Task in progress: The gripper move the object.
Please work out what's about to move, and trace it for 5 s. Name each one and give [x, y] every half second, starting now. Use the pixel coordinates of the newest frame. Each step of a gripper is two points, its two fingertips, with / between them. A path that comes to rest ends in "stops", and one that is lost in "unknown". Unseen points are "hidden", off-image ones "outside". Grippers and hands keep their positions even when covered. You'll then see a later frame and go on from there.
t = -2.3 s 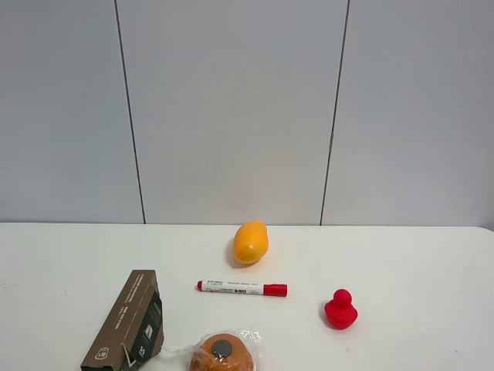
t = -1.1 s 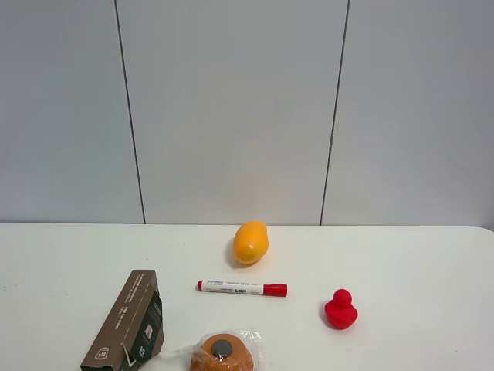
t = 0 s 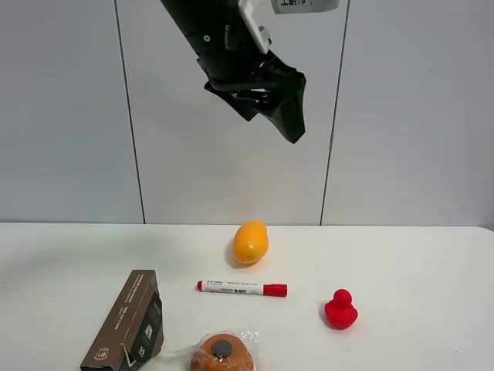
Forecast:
orange mango: [251, 242] [251, 242] [251, 242] [251, 242] [251, 242] [249, 242] [246, 241] [244, 241] [243, 240] [279, 185] [312, 141]
black robot gripper: [249, 121]/[294, 143] [223, 168]/[275, 168] [227, 199]/[278, 194] [225, 226]/[273, 226] [231, 239]/[278, 240] [230, 242]/[274, 246] [229, 246]/[270, 252] [229, 250]/[266, 259] [229, 248]/[264, 258] [265, 192]/[298, 208] [298, 149]/[327, 171]

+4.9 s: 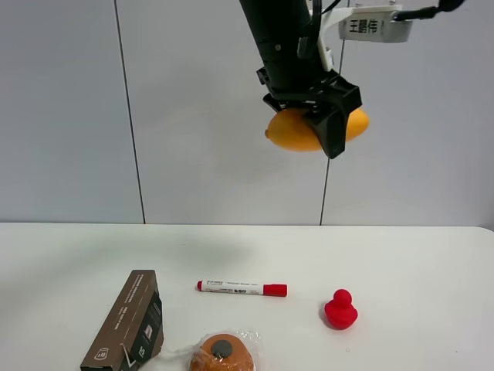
orange mango: [316, 129] [291, 205] [269, 270] [255, 286] [247, 292] [247, 299] [246, 300] [244, 303] [242, 307] [240, 311] [240, 311]
black robot gripper: [301, 136]/[333, 158] [282, 214]/[297, 238] [264, 279]/[265, 303] [252, 293]/[247, 318] [245, 300]/[240, 324] [244, 306]/[240, 331] [245, 306]/[239, 332] [227, 244]/[232, 271] [201, 154]/[222, 182] [175, 63]/[213, 92] outside

